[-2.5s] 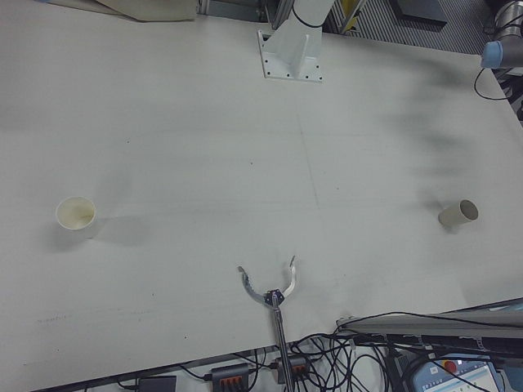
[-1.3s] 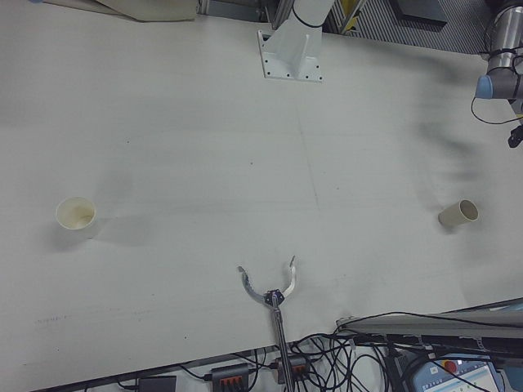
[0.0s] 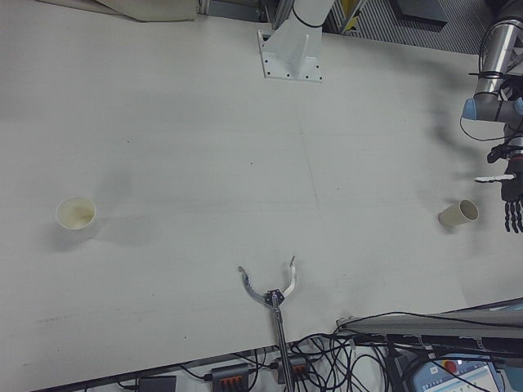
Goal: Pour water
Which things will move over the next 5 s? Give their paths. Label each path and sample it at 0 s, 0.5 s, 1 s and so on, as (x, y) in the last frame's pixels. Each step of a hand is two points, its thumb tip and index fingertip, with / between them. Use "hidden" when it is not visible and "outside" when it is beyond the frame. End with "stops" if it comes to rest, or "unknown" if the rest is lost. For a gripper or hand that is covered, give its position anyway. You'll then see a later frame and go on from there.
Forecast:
metal reacher-grabber tool: (274, 306) (274, 306) (274, 306) (274, 306) (274, 306) (281, 309) (288, 312) (295, 315) (302, 318) stops
right robot hand: (476, 180)/(521, 229) (468, 189)/(517, 238) (452, 186)/(494, 235) (448, 189)/(489, 239) (445, 193)/(486, 244) (445, 193)/(477, 240) (445, 194)/(467, 235) (446, 196)/(459, 230) (453, 203)/(458, 222) (455, 201)/(460, 219) (455, 198)/(461, 217)

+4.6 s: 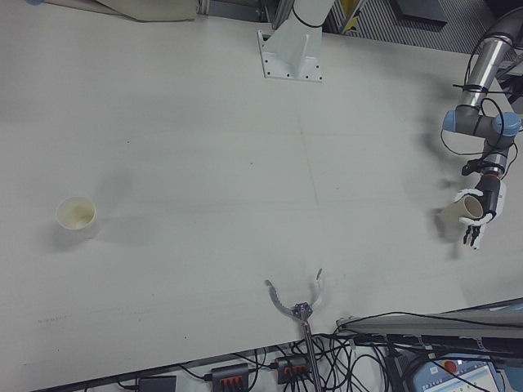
left robot hand: outside outside (7, 180)/(0, 247) (33, 183)/(15, 250) (73, 187)/(37, 255) (92, 191)/(50, 257) (92, 194)/(52, 256) (92, 198)/(55, 256) (96, 200)/(59, 256) (101, 202)/(64, 257) (104, 205)/(67, 257)

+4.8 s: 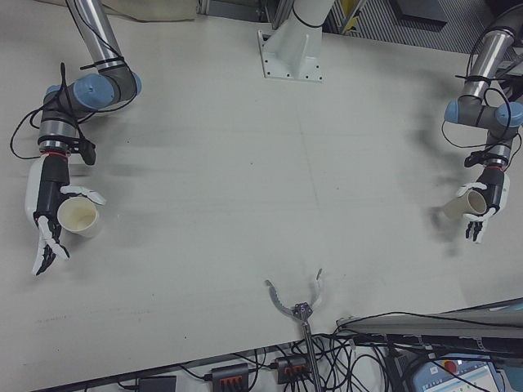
white paper cup: (79, 217) (78, 218) (78, 219) (78, 219) (78, 218) (78, 218) (78, 219) (79, 218) (81, 216) (83, 213) (91, 211)
beige paper cup: (464, 205) (465, 205) (465, 205) (465, 205) (465, 206) (465, 206) (465, 206) (464, 207) (455, 207) (446, 207) (427, 201)
left robot hand: (105, 203)/(67, 257) (103, 207)/(68, 256) (101, 210)/(69, 256) (102, 208)/(68, 256) (104, 205)/(68, 256) (105, 203)/(67, 256) (104, 208)/(73, 254) (104, 212)/(80, 251) (107, 211)/(87, 245) (110, 210)/(95, 239) (118, 209)/(106, 233)
right robot hand: (457, 194)/(463, 215) (457, 195)/(464, 215) (458, 195)/(465, 215) (458, 195)/(465, 215) (458, 196)/(465, 215) (458, 196)/(465, 216) (458, 196)/(465, 216) (457, 196)/(464, 216) (448, 195)/(454, 217) (439, 195)/(445, 217) (419, 188)/(423, 210)

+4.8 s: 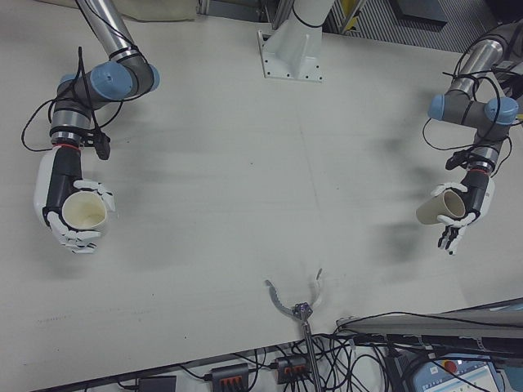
white paper cup: (85, 212) (102, 209) (120, 206) (137, 203) (195, 168) (256, 130) (292, 118) (262, 106) (205, 84) (143, 97) (96, 147)
beige paper cup: (440, 207) (399, 189) (357, 171) (316, 152) (312, 149) (310, 148) (309, 147) (338, 162) (385, 187) (431, 204) (464, 211)
left robot hand: (113, 210)/(100, 234) (130, 207)/(118, 230) (147, 203)/(136, 226) (164, 200)/(155, 222) (220, 158)/(223, 179) (279, 113)/(295, 132) (313, 99)/(333, 118) (283, 91)/(299, 116) (226, 73)/(236, 106) (172, 96)/(167, 130) (130, 156)/(112, 185)
right robot hand: (432, 194)/(438, 217) (393, 174)/(392, 196) (353, 154)/(346, 175) (314, 134)/(300, 154) (310, 131)/(296, 150) (309, 128)/(294, 147) (309, 127)/(293, 145) (335, 143)/(323, 163) (377, 170)/(372, 193) (422, 190)/(424, 214) (457, 200)/(463, 223)

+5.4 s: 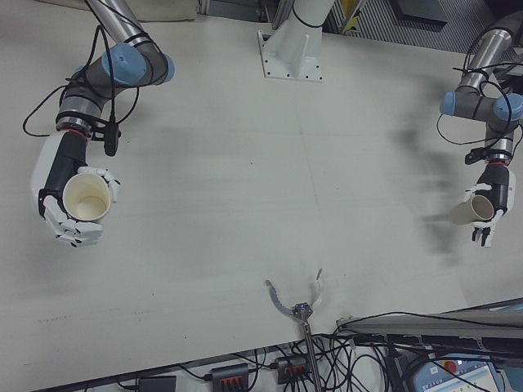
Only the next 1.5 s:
white paper cup: (87, 198) (64, 196) (41, 193) (18, 190)
left robot hand: (114, 200)/(101, 228) (90, 198)/(76, 223) (66, 195)/(51, 218) (42, 193)/(26, 213)

